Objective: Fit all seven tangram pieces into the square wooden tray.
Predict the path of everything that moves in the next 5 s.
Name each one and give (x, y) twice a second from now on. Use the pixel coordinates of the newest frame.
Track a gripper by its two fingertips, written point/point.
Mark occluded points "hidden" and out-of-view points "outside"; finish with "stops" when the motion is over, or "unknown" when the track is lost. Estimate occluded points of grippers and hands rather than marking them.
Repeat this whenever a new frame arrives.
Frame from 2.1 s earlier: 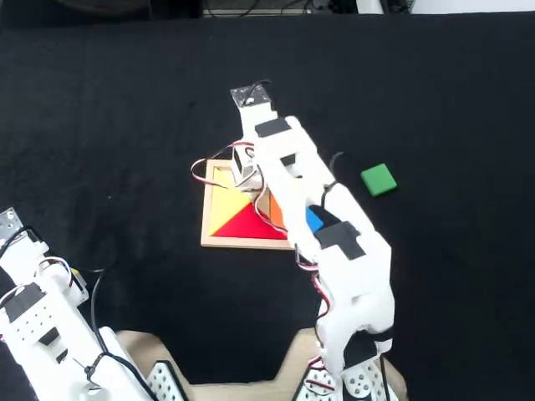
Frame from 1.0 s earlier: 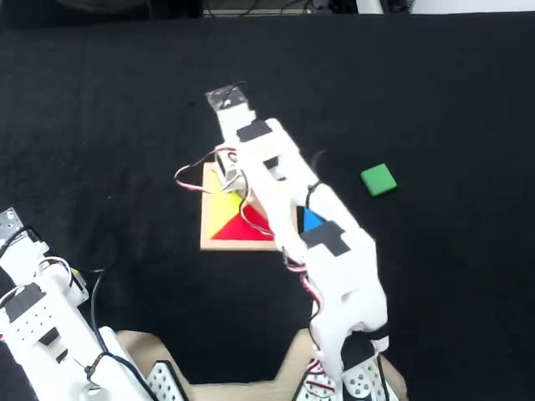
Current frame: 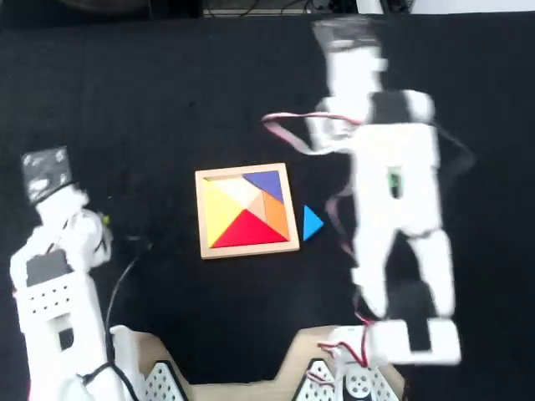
left gripper: (102, 236)/(92, 240) (243, 222)/(225, 220) (286, 220)/(265, 218) (304, 222)/(283, 220) (323, 224)/(300, 222) (323, 226)/(300, 221) (323, 227)/(299, 221) (323, 230)/(299, 219) stops
right gripper: (337, 150)/(349, 150) (391, 186)/(402, 189) (403, 194)/(413, 198) stops

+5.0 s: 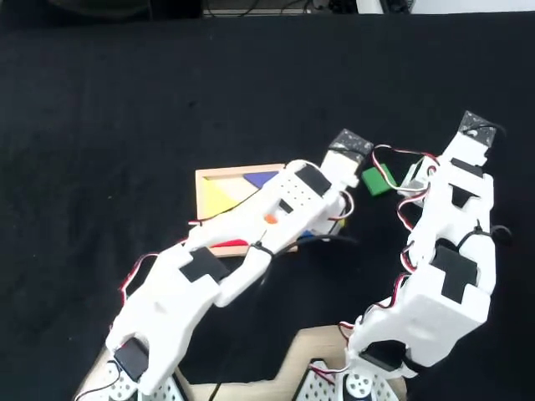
small blue triangle: (310, 224) (312, 226) hidden hidden hidden hidden hidden (236, 189) hidden hidden (229, 185)
left gripper: (324, 233)/(301, 217) (319, 233)/(304, 219) (298, 214)/(286, 201) (245, 180)/(238, 165) (232, 185)/(230, 168) (234, 191)/(232, 174) (236, 191)/(233, 174) (233, 191)/(231, 171) (245, 195)/(242, 175) (233, 195)/(229, 173) (221, 194)/(217, 170)

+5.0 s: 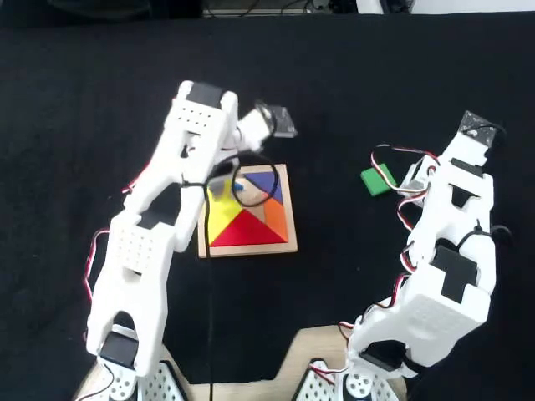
left gripper: (221, 194)/(217, 170) (226, 193)/(222, 171) (231, 193)/(228, 173) (232, 195)/(229, 176) (229, 198)/(228, 179) (226, 197)/(224, 179) (226, 194)/(226, 175) (226, 183)/(225, 165) (218, 190)/(218, 168) (217, 196)/(217, 171) (221, 197)/(221, 173)

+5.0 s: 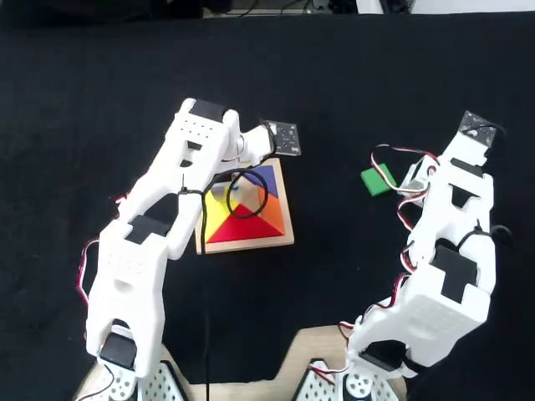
square wooden tray: (240, 206) (240, 206) (240, 205) (239, 200) (238, 199) (238, 199) (238, 199) (238, 199) (238, 198) (236, 195) (236, 194)
small blue triangle: (224, 183) (225, 182) (224, 180) (223, 173) (222, 170) hidden (221, 170) (221, 170) hidden (215, 157) (213, 158)
large yellow triangle: (214, 206) (214, 206) (214, 205) (213, 200) (213, 198) stops
large red triangle: (243, 227) (243, 227) (243, 226) (241, 222) (240, 221) (240, 221) (240, 221) (240, 221) (240, 220) (239, 216) (239, 215)
orange parallelogram: (270, 210) (270, 210) (269, 208) (268, 205) (267, 204) (267, 204) (267, 204) (267, 204) (267, 203) (266, 198) (266, 197)
purple triangle: (263, 177) (263, 177) (263, 176) (263, 173) (263, 172) (263, 172) (263, 172) (263, 172) (263, 171) (260, 167) (259, 166)
small tan triangle: (252, 202) (252, 202) (252, 201) (251, 198) (251, 196) (251, 196) (251, 196) (251, 196) (250, 195) (249, 191) (248, 190)
left gripper: (221, 197)/(221, 173) (223, 195)/(222, 170) (223, 192)/(223, 167) (224, 182)/(223, 162) (217, 160)/(216, 142) (244, 178)/(237, 160) (233, 175)/(225, 157) (236, 171)/(223, 156) (234, 174)/(220, 160) (224, 164)/(212, 151) (221, 161)/(208, 148)

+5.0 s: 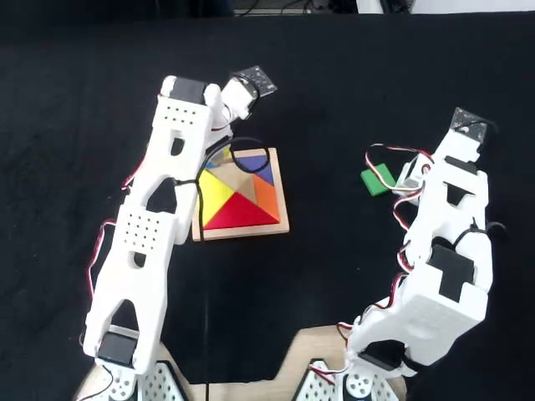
small blue triangle: (213, 158) (203, 148) (201, 146) (201, 147) (201, 147) hidden hidden hidden hidden (206, 153) (219, 171)
left gripper: (221, 161)/(208, 148) (208, 139)/(194, 126) (204, 143)/(188, 131) (209, 152)/(192, 139) (212, 151)/(193, 138) (211, 153)/(194, 140) (210, 155)/(195, 143) (203, 158)/(189, 146) (202, 154)/(187, 143) (219, 152)/(200, 145) (231, 172)/(212, 166)

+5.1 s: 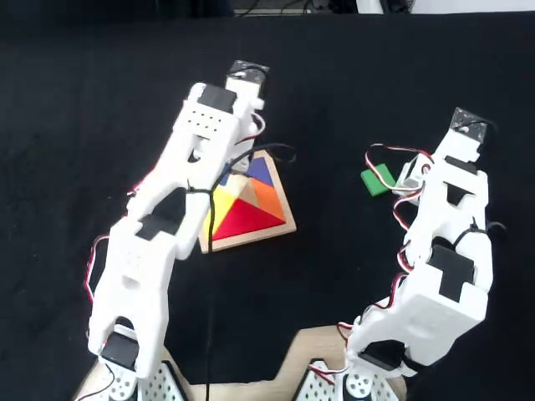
left gripper: (233, 176)/(214, 170) (233, 179)/(214, 174) (242, 184)/(216, 177) (240, 184)/(211, 176) (237, 182)/(209, 173) (234, 181)/(208, 169) (234, 181)/(208, 168) (241, 190)/(218, 175) (246, 190)/(223, 175) (242, 181)/(218, 167) (235, 180)/(212, 165)

